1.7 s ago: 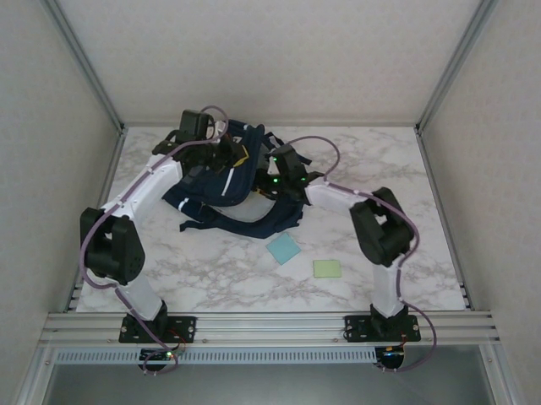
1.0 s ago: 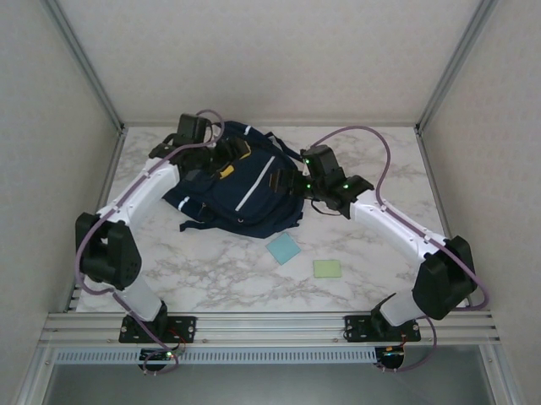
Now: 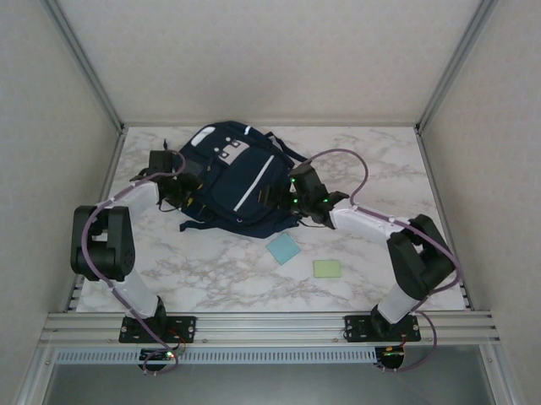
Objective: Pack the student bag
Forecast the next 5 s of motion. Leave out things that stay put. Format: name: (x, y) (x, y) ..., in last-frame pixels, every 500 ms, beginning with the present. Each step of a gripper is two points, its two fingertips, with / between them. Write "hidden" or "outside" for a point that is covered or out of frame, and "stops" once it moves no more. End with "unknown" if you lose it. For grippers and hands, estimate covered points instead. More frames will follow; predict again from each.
navy blue backpack: (238, 180) (243, 178) (249, 175) (247, 175) (246, 175) (246, 175) (246, 175) (247, 175) (250, 170) stops
left gripper: (201, 186)/(190, 204) (210, 189)/(200, 206) (219, 193)/(210, 208) (219, 193)/(210, 208) (220, 193)/(211, 208) (220, 192)/(212, 207) (220, 191)/(212, 206) (221, 190)/(213, 205) (220, 180)/(212, 192) (232, 181)/(219, 200) (253, 189)/(239, 211)
right gripper: (261, 192)/(260, 202) (273, 179)/(273, 190) (285, 166)/(287, 177) (262, 181)/(264, 192) (238, 196)/(241, 207) (233, 200)/(235, 210) (239, 197)/(242, 206) (244, 194)/(248, 202) (246, 192)/(250, 198) (252, 191)/(255, 198) (257, 191)/(262, 198)

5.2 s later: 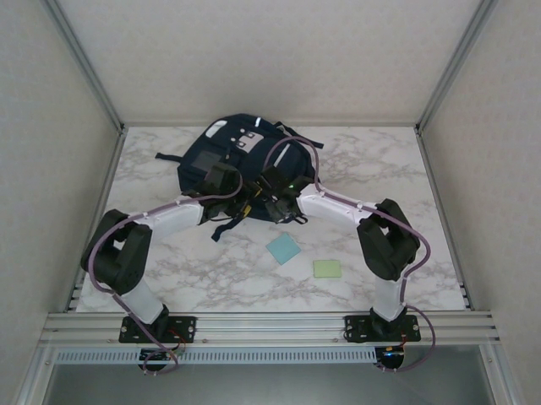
navy blue backpack: (249, 167) (250, 171) (251, 174) (251, 178) (251, 181) (249, 181) (248, 180) (248, 179) (242, 178) (232, 179) (229, 179)
blue sticky note pad: (283, 248) (283, 248) (283, 248) (283, 250) (281, 256) (281, 256) (281, 256) (281, 256) (279, 258) stops
left gripper: (261, 190)/(249, 211) (236, 185)/(226, 202) (210, 180)/(203, 193) (195, 178)/(187, 190) (215, 189)/(202, 207) (232, 200)/(215, 222) (243, 207)/(230, 226) (248, 211)/(241, 223) (226, 203)/(220, 211) (204, 198)/(199, 205) (212, 211)/(207, 219)
right gripper: (259, 191)/(263, 198) (273, 192)/(277, 200) (288, 192)/(292, 203) (298, 195)/(302, 206) (293, 201)/(297, 212) (293, 200)/(297, 211) (294, 200)/(297, 211) (296, 200)/(299, 210) (282, 203)/(287, 213) (263, 208)/(269, 217) (262, 211)/(268, 220)

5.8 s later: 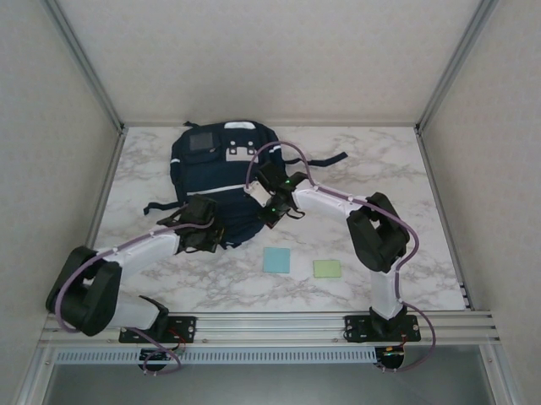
navy blue backpack: (226, 180) (219, 183) (216, 188) (215, 190) (215, 189) (218, 181) (220, 174) stops
left gripper: (224, 230)/(220, 240) (206, 231)/(202, 243) (198, 236)/(195, 246) (196, 237)/(193, 247) (200, 235)/(196, 245) (214, 226)/(209, 235) (220, 219)/(216, 228) stops
right gripper: (260, 217)/(266, 225) (264, 183)/(271, 191) (272, 167)/(277, 177) (253, 167)/(255, 178) (236, 174)/(238, 185) (234, 191)/(236, 202) (244, 184)/(246, 195) (247, 170)/(248, 181) (241, 175)/(242, 186) (237, 187)/(238, 198) (241, 179)/(242, 188)

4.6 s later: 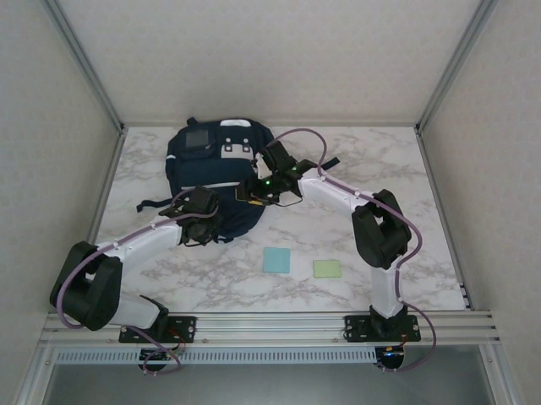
navy blue backpack: (220, 176) (220, 176) (223, 176) (242, 175) (262, 170) (257, 169) stops
left gripper: (222, 221)/(218, 230) (220, 220)/(216, 230) (220, 220)/(216, 229) (224, 212)/(219, 221) (234, 191)/(230, 199) (260, 192)/(255, 201) (276, 192)/(271, 200) (278, 189)/(273, 197) (276, 190)/(271, 198) (273, 188)/(268, 195) (252, 192)/(249, 202)
right gripper: (236, 190)/(237, 200) (242, 176)/(243, 185) (249, 171)/(251, 180) (265, 176)/(265, 184) (276, 180)/(279, 187) (277, 180)/(280, 188) (279, 181)/(282, 189) (280, 182)/(284, 191) (282, 183)/(285, 191) (281, 183)/(285, 191) (270, 177)/(272, 187)

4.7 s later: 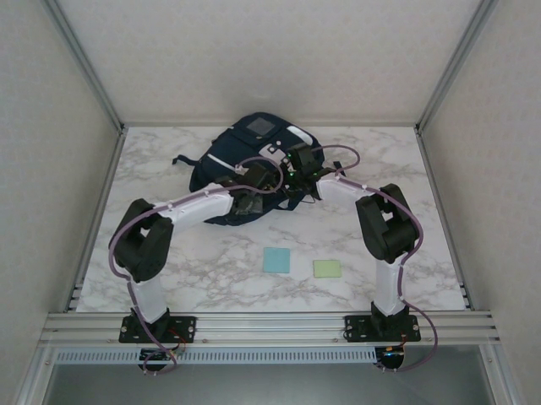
left gripper: (270, 186)/(266, 193) (249, 193)/(246, 202) (243, 194)/(239, 202) (246, 197)/(242, 206) (265, 201)/(260, 210) (268, 204)/(263, 212) (248, 205)/(243, 212) (230, 195)/(226, 201) (231, 181)/(228, 191) (250, 174)/(248, 187) (260, 176)/(257, 189)
right gripper: (281, 182)/(284, 191) (274, 177)/(277, 187) (283, 175)/(287, 183) (293, 166)/(302, 176) (300, 166)/(314, 182) (296, 181)/(304, 192) (292, 180)/(297, 186) (292, 174)/(295, 180) (293, 178)/(311, 187) (303, 220)/(337, 235) (307, 245)/(344, 265)

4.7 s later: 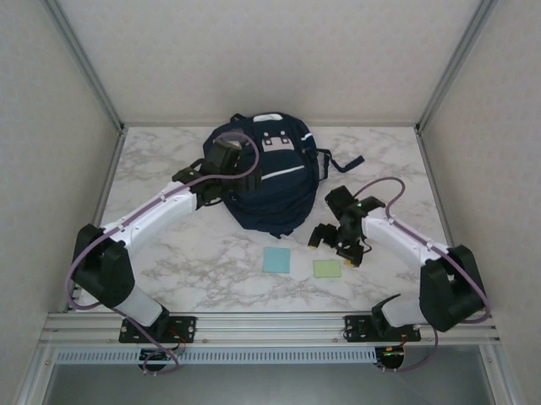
green sticky note pad: (327, 268) (325, 265) (322, 261) (322, 262) (323, 265) (325, 258) (335, 226) (345, 215) (335, 209) (302, 191) (292, 186)
left gripper: (260, 174)/(258, 187) (259, 177)/(257, 190) (258, 180)/(256, 194) (259, 180)/(257, 193) (260, 177)/(258, 191) (263, 180)/(260, 193) (278, 193)/(272, 202) (283, 195)/(276, 203) (276, 184)/(270, 192) (271, 162)/(266, 169) (271, 161)/(267, 168)
right gripper: (310, 246)/(347, 264) (305, 244)/(342, 265) (300, 241)/(337, 265) (300, 244)/(337, 268) (305, 252)/(338, 272) (315, 252)/(335, 264) (326, 220)/(344, 231) (337, 209)/(354, 221) (327, 202)/(343, 215) (296, 184)/(312, 198) (288, 179)/(302, 193)

